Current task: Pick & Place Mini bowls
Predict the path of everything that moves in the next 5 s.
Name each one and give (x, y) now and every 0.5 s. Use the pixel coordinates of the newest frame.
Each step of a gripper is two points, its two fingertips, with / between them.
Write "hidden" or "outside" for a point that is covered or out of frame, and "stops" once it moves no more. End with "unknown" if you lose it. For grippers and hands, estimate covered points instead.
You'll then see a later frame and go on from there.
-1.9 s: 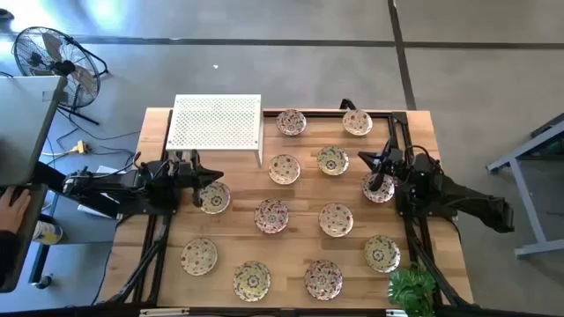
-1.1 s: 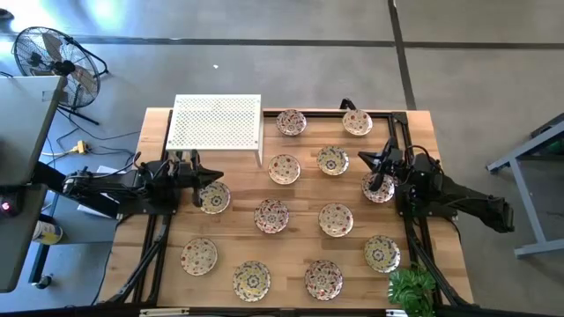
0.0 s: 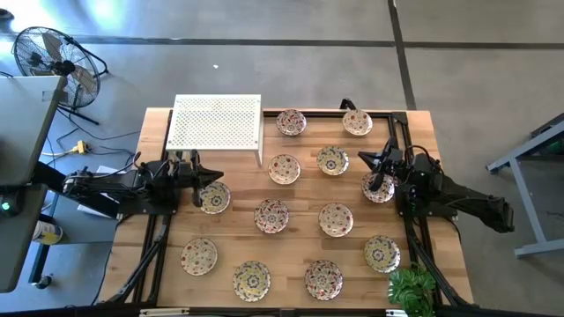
robot's left gripper: (223, 175)/(223, 175) (223, 174)/(223, 174) (222, 173)/(222, 174) (221, 167)/(221, 167) (225, 171)/(225, 172) (239, 174)/(239, 174) (225, 201)/(225, 201) (197, 208)/(198, 208) (191, 201)/(202, 198) (197, 202)/(206, 201) (205, 204)/(207, 204)
robot's right gripper: (359, 154)/(359, 154) (359, 154)/(359, 154) (359, 154)/(359, 154) (359, 153)/(359, 153) (364, 144)/(364, 144) (371, 137)/(371, 137) stops

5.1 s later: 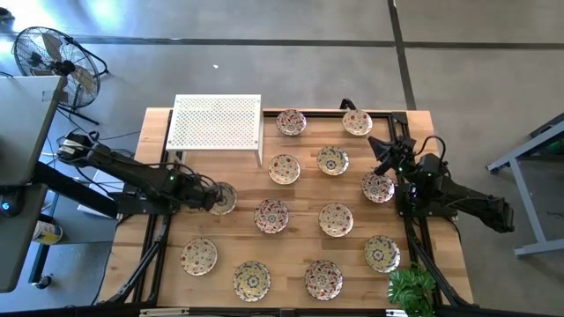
yellow and blue patterned bowl: (219, 198) (239, 198) (234, 129) (234, 99) stops
robot's left gripper: (207, 204)/(207, 203) (231, 194)/(232, 194) (223, 127)/(223, 127) (227, 106)/(227, 106) (225, 106)/(226, 105) (226, 107)/(227, 106) (227, 108)/(229, 107) (222, 107)/(229, 102) (216, 118)/(219, 119) (243, 169)/(243, 169) (247, 189)/(247, 189)
robot's right gripper: (369, 138)/(369, 138) (368, 139)/(368, 139) (366, 140)/(366, 140) (366, 140)/(366, 140) (366, 140)/(366, 140) (366, 140)/(366, 140) (366, 140)/(366, 140) (366, 140)/(366, 140) (364, 143)/(364, 143) (359, 150)/(359, 150) (351, 184)/(353, 182)

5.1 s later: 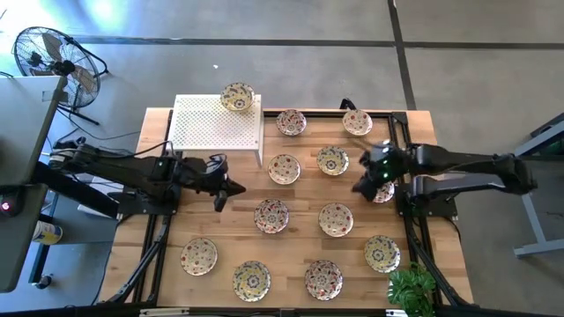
cream floral bowl: (336, 220) (336, 220) (336, 220) (335, 220) (334, 219) (329, 206) (322, 190) (310, 181) (294, 177) (281, 173) (275, 173)
robot's left gripper: (246, 191)/(246, 191) (250, 190)/(250, 190) (255, 192)/(255, 192) (254, 196)/(254, 196) (253, 204)/(253, 204) (253, 203)/(253, 203) (255, 196)/(256, 197) (261, 181)/(266, 182) (261, 174)/(268, 175) (264, 176)/(269, 176) (262, 177)/(262, 177)
robot's right gripper: (351, 193)/(354, 191) (361, 221)/(358, 210) (350, 218)/(354, 211) (346, 216)/(349, 215) (346, 215)/(347, 214) (338, 217)/(339, 217) (332, 198)/(332, 198) (312, 164)/(312, 164) (297, 163)/(297, 163) (291, 165)/(292, 165) (287, 168)/(290, 166)

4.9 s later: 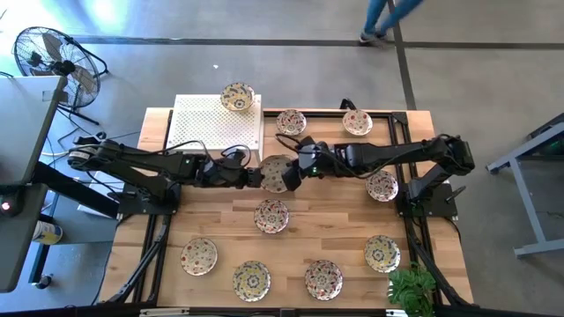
cream floral bowl: (278, 173) (266, 167) (235, 135) (207, 110) (195, 98) stops
robot's left gripper: (263, 177)/(264, 177) (256, 170)/(256, 170) (219, 136)/(219, 136) (186, 112)/(186, 112) (183, 109)/(183, 109) (185, 109)/(185, 108) (187, 111)/(187, 111) (188, 111)/(189, 111) (190, 114)/(191, 113) (189, 113)/(191, 109) (182, 110)/(187, 104)
robot's right gripper: (288, 166)/(290, 165) (292, 164)/(299, 158) (303, 156)/(303, 155) (302, 162)/(302, 162) stops

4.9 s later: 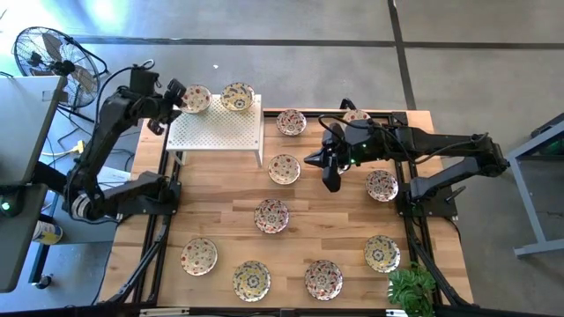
red patterned bowl: (271, 216) (271, 216) (271, 216) (271, 216) (271, 216) (271, 216) (271, 216) (271, 217) (271, 218) (266, 211) (245, 177)
robot's left gripper: (182, 111)/(186, 104) (189, 109)/(192, 108) (215, 119)/(215, 119) (259, 140)/(259, 140) (256, 173)/(256, 173) (261, 185)/(261, 186) (252, 183)/(256, 186) (253, 194)/(260, 198) (258, 206)/(265, 211) (261, 211)/(261, 211) (243, 174)/(243, 174)
robot's right gripper: (306, 161)/(306, 161) (306, 155)/(306, 155) (303, 152)/(303, 152) (301, 157)/(301, 157) (317, 165)/(317, 165) (326, 163)/(326, 163) (326, 172)/(326, 172) stops

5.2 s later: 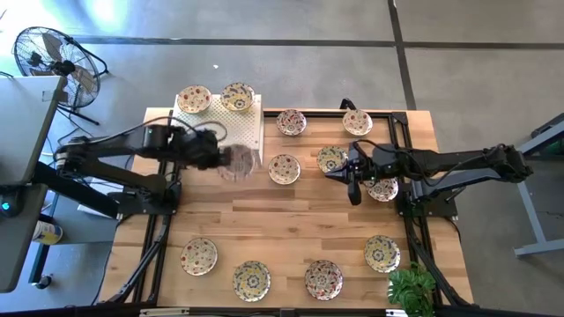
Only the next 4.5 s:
red patterned bowl: (236, 163) (213, 136) (211, 127) (214, 125) stops
yellow and blue patterned bowl: (332, 160) (332, 160) (332, 160) (332, 160) (332, 160) (332, 160) (332, 160) (332, 160) (331, 160) (323, 167)
robot's left gripper: (224, 161)/(224, 161) (200, 139)/(200, 138) (197, 131)/(198, 131) (201, 129)/(202, 129) (194, 131)/(201, 129) (196, 112)/(201, 112) (239, 131)/(239, 131) (246, 143)/(246, 144) stops
robot's right gripper: (326, 175)/(326, 175) (325, 173)/(325, 173) (325, 173)/(325, 173) (325, 172)/(325, 172) (325, 169)/(325, 169) (328, 161)/(328, 161) (356, 155)/(359, 154) (342, 159)/(349, 160) (340, 160)/(340, 160) (332, 167)/(333, 167)

